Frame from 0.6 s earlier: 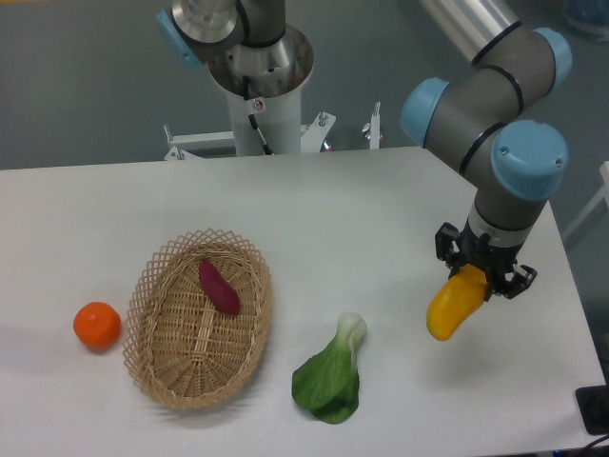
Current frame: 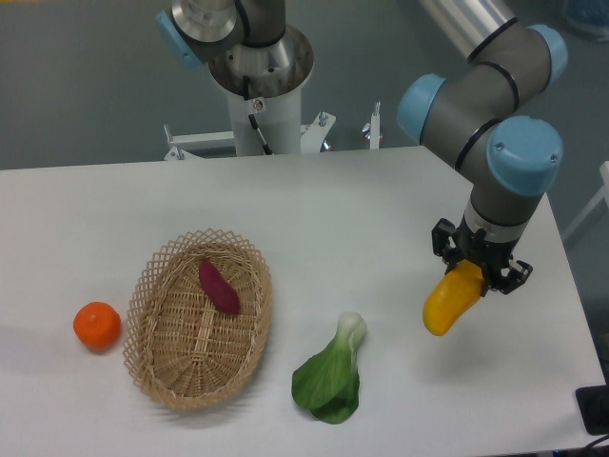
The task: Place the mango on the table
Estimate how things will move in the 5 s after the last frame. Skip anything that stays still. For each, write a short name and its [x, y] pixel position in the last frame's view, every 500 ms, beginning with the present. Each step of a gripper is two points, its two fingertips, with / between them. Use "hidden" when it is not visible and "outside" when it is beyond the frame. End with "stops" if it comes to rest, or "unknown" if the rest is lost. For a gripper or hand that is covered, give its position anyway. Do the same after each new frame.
yellow mango: [453, 297] [433, 276] [411, 252] [388, 231] [375, 220] [377, 224] stops
gripper: [476, 287]/[455, 275] [468, 281]/[447, 268] [436, 251]/[421, 236] [411, 230]/[400, 216] [399, 220]/[386, 202] [409, 227]/[384, 191] [432, 230]/[404, 192] [459, 245]/[425, 205] [486, 284]/[441, 245] [506, 299]/[459, 261] [504, 297]/[457, 259]

